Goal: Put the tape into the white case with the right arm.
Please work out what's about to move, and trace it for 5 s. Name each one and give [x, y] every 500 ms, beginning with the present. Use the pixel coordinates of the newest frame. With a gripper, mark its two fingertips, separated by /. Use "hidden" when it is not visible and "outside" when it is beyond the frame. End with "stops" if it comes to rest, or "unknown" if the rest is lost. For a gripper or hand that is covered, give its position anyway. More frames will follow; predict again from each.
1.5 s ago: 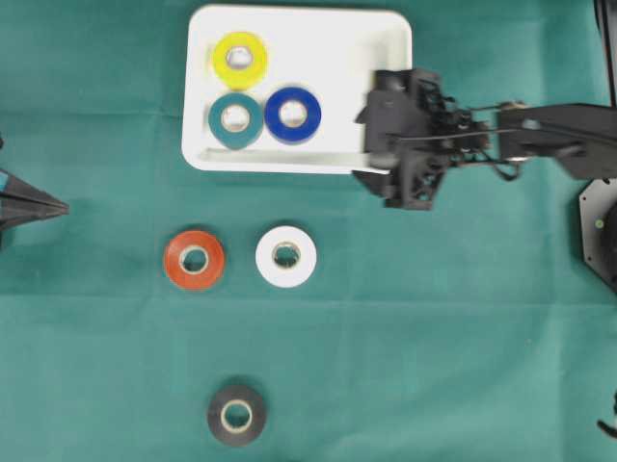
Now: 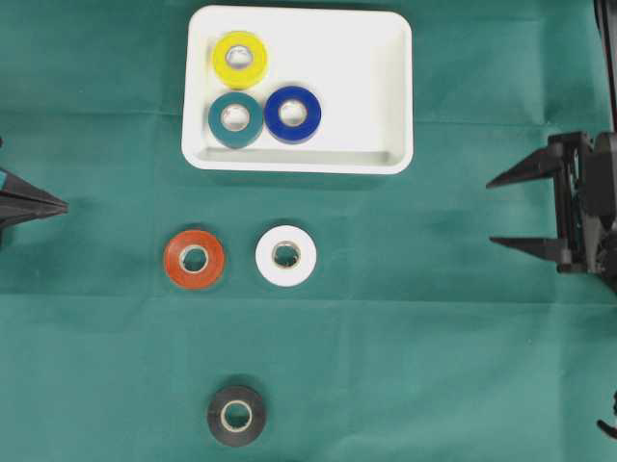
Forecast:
white tape roll: [285, 256] [285, 256] [285, 256] [285, 256] [285, 256] [285, 256] [285, 256] [285, 256] [283, 258] [280, 255] [277, 238]
right gripper: [486, 186]/[490, 240] [462, 205]/[469, 257] [439, 224]/[449, 275] [373, 241]/[386, 292] [296, 253]/[309, 304] [292, 249]/[304, 297] [288, 244]/[299, 289] [283, 240]/[294, 282] [283, 240]/[293, 282] [284, 235]/[293, 277] [285, 220]/[293, 261]

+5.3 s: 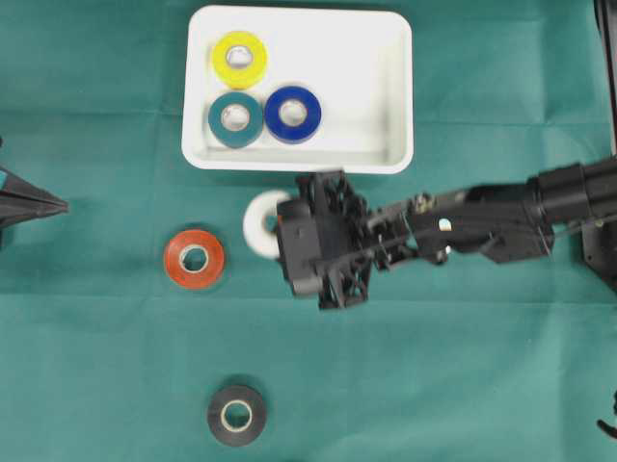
white tape roll: [276, 224] [294, 110] [297, 59] [303, 51] [309, 61] stops
right gripper: [285, 206]/[292, 247] [303, 91]/[299, 132] [304, 42]/[289, 94] [312, 36]/[294, 89] [324, 53]/[310, 106] [378, 78]/[367, 129] [423, 104]/[416, 155] [428, 142]/[428, 194] [443, 185]/[449, 237] [398, 196]/[406, 248] [307, 211]/[318, 263]

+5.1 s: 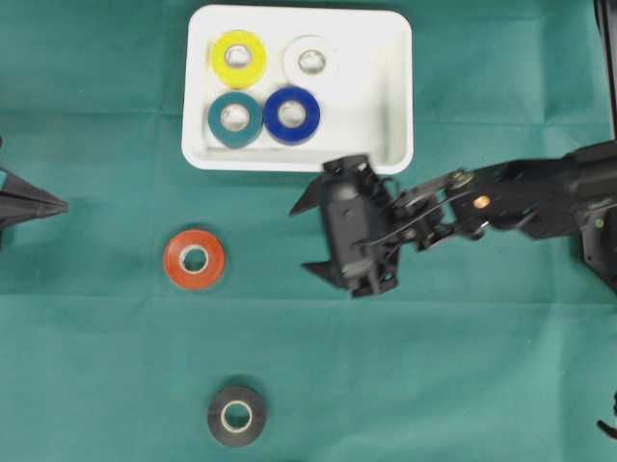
red tape roll: [194, 259] [194, 259] [194, 259] [194, 259] [194, 259] [194, 259] [192, 256] [182, 227] [189, 133] [203, 79] [292, 56]
right gripper: [289, 214]/[301, 266] [240, 229]/[252, 280] [198, 242]/[210, 293] [188, 247]/[199, 297] [189, 245]/[201, 289] [193, 241]/[202, 283] [195, 235]/[202, 278] [191, 207]/[196, 250] [199, 113]/[198, 155] [212, 61]/[202, 103] [301, 40]/[289, 82]

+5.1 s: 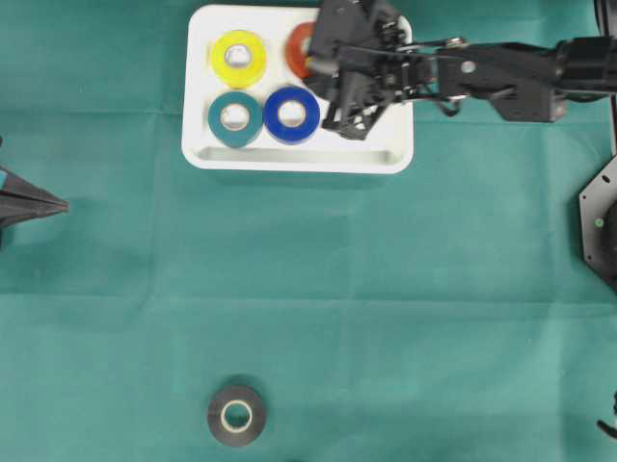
red tape roll: [315, 51] [361, 58] [362, 79] [363, 95] stops
right gripper: [325, 35]/[312, 77] [370, 42]/[351, 86] [372, 52]/[353, 97] [388, 64]/[369, 111] [439, 83]/[422, 132] [452, 126]/[444, 175] [442, 195]/[448, 244] [435, 211]/[444, 261] [362, 257]/[376, 307] [278, 310]/[297, 359] [220, 350]/[245, 398]

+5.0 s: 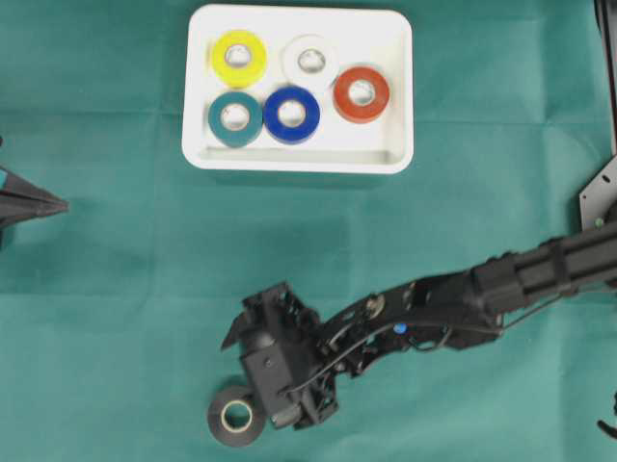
black tape roll: [236, 416] [236, 416] [236, 416] [236, 414] [236, 409] [235, 395] [234, 373] [222, 304] [209, 183] [216, 127] [264, 119]
right gripper: [221, 349]/[246, 398] [207, 362]/[232, 409] [217, 364]/[235, 409] [226, 375]/[239, 415] [230, 382]/[241, 421] [233, 373]/[242, 414] [235, 353]/[243, 394] [228, 283]/[232, 325] [219, 161]/[213, 201] [228, 103]/[214, 141] [277, 95]/[261, 133]

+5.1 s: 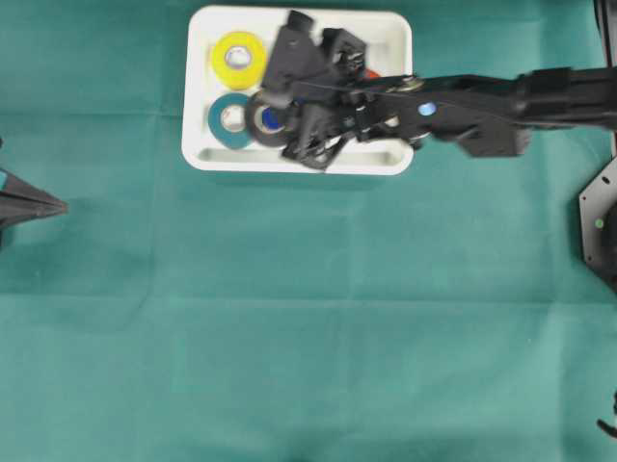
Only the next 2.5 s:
black tape roll: [276, 117] [313, 117] [349, 116] [362, 123] [361, 131] [361, 134]
right gripper: [288, 94]/[272, 132] [325, 92]/[310, 122] [363, 89]/[348, 112] [376, 78]/[359, 110] [375, 71]/[356, 114] [376, 74]/[357, 118]

